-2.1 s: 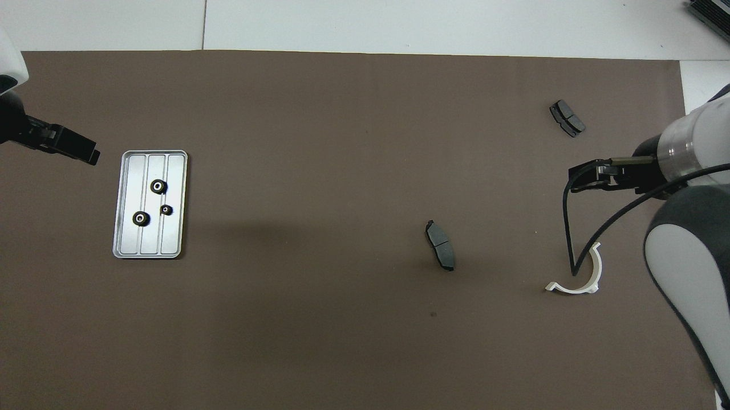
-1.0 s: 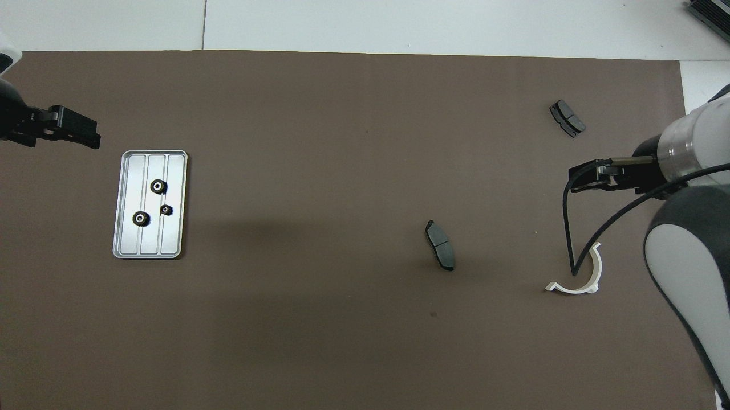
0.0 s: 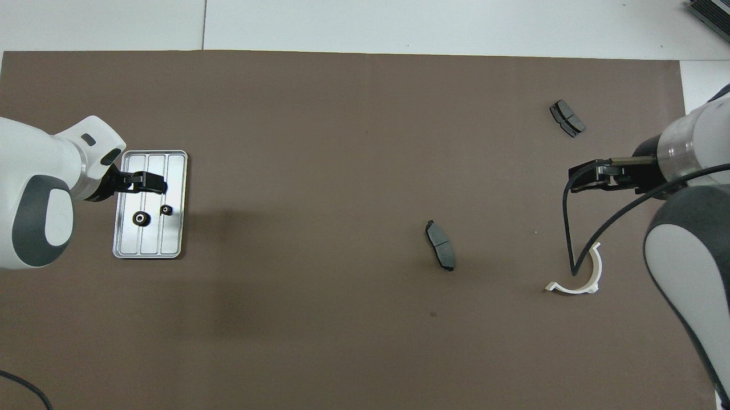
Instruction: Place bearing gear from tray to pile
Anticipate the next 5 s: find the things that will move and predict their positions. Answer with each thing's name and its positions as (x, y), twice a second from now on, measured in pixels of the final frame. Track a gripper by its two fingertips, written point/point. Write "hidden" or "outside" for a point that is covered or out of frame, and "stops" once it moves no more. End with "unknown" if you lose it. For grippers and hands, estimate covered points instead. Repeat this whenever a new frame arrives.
small black bearing gear: (167, 210) (167, 210) (167, 210) (167, 210) (167, 210) (168, 204) (175, 184) hidden hidden (362, 227) (362, 227)
robot's left gripper: (157, 185)/(112, 187) (166, 194)/(124, 198) (171, 199)/(134, 202) (172, 203)/(148, 206) (173, 202)/(154, 204) (170, 202)/(160, 203) (171, 181)/(160, 182) (291, 190)/(280, 193) (365, 210)/(355, 213) (367, 212)/(335, 216) (242, 158)/(209, 162)
robot's right gripper: (636, 186)/(576, 185) (636, 186)/(576, 185) (636, 186)/(576, 185) (636, 186)/(576, 185) (636, 186)/(576, 185) (636, 186)/(576, 185) (636, 186)/(576, 185) (645, 186)/(585, 183) (644, 186)/(584, 184) (636, 185)/(577, 183) (565, 186)/(512, 187)

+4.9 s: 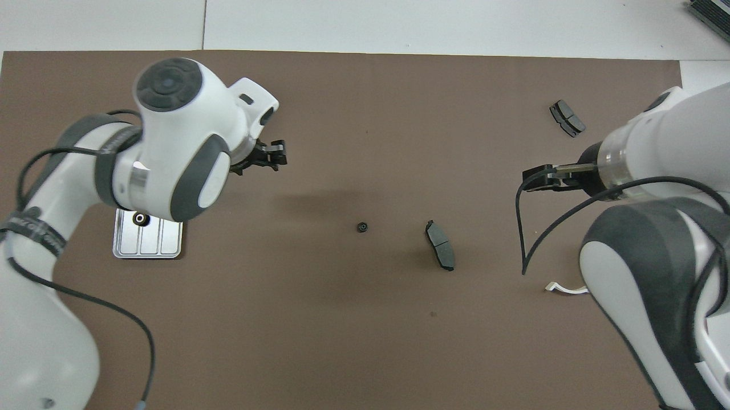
small black bearing gear: (362, 227) (362, 227) (362, 227) hidden hidden hidden hidden hidden hidden (493, 149) hidden
large black bearing gear: hidden (159, 187) (159, 187) (159, 187) (159, 187) (159, 187) (205, 177) hidden hidden (352, 226) (352, 226)
robot's left gripper: (271, 163)/(238, 168) (162, 162)/(133, 162) (176, 179)/(151, 179) (168, 179)/(143, 179) (170, 181)/(147, 181) (166, 180)/(152, 181) (196, 165)/(181, 166) (328, 196)/(314, 199) (361, 216)/(343, 219) (329, 188)/(300, 195) (171, 162)/(139, 164)
robot's right gripper: (584, 183)/(529, 184) (466, 203)/(419, 203) (401, 220)/(359, 221) (384, 223)/(348, 223) (370, 222)/(360, 222) (382, 206)/(372, 206) (449, 168)/(439, 167) (488, 149)/(478, 147) (506, 147)/(485, 143) (515, 145)/(475, 139) (462, 169)/(419, 167)

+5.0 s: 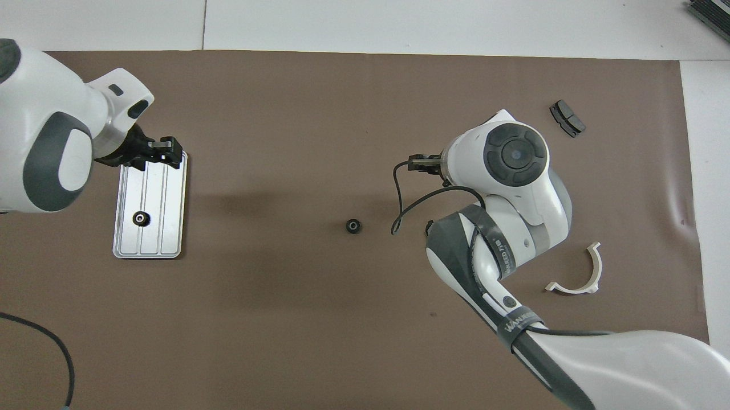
large black bearing gear: (352, 226) (352, 226) hidden hidden hidden hidden hidden hidden hidden hidden (487, 208)
large black bearing gear: (140, 219) (140, 219) (140, 219) (140, 219) (140, 219) (164, 201) (237, 183) hidden hidden (348, 230) (348, 230)
robot's left gripper: (174, 162)/(142, 164) (134, 182)/(104, 184) (148, 205)/(120, 207) (152, 215)/(126, 217) (147, 216)/(132, 217) (151, 205)/(136, 206) (252, 183)/(237, 187) (350, 221)/(335, 224) (354, 220)/(326, 223) (249, 173)/(211, 176) (135, 169)/(94, 169)
robot's right gripper: (464, 169)/(421, 166) (407, 200)/(364, 200) (370, 224)/(330, 225) (367, 228)/(332, 229) (360, 226)/(344, 226) (361, 220)/(346, 220) (425, 182)/(410, 180) (498, 189)/(483, 190) (499, 204)/(484, 205) (497, 205)/(461, 207) (447, 210)/(406, 211)

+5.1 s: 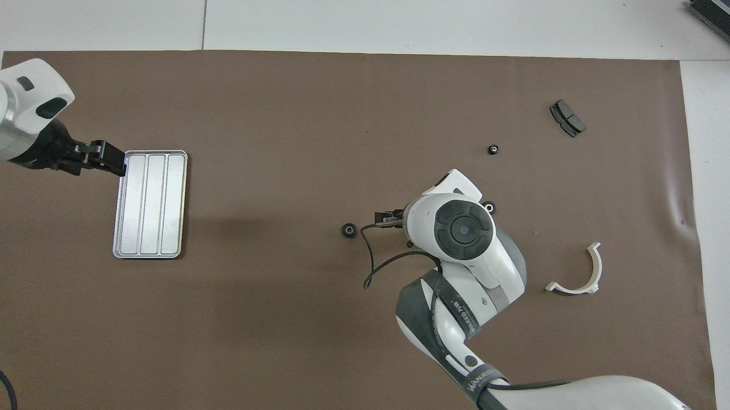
large black bearing gear: (348, 230) hidden hidden hidden hidden hidden hidden hidden hidden (547, 203) (547, 205)
robot's left gripper: (120, 169)/(77, 168) (98, 165)/(50, 162) (114, 175)/(58, 172) (109, 173)/(53, 169) (106, 161)/(50, 156) stops
robot's right gripper: (431, 214)/(389, 216) (377, 226)/(337, 228) (371, 227)/(333, 231) (364, 223)/(339, 226) (360, 223)/(343, 225) (360, 224)/(345, 225) (396, 195)/(381, 195) (476, 165)/(461, 165) (527, 183)/(512, 184) (556, 198)/(540, 199) (579, 188)/(537, 191)

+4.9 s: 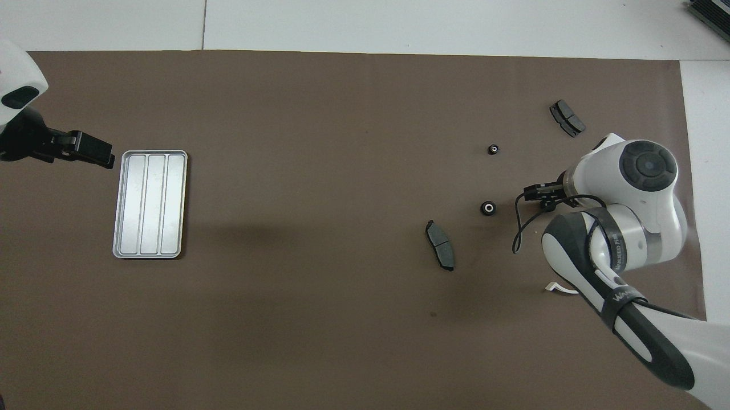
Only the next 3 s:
robot's right gripper: (574, 191)/(534, 195) (605, 169)/(556, 168) (644, 157)/(585, 154) (675, 154)/(610, 150) (693, 174)/(626, 168) (682, 186)/(615, 181) (683, 188)/(619, 181)

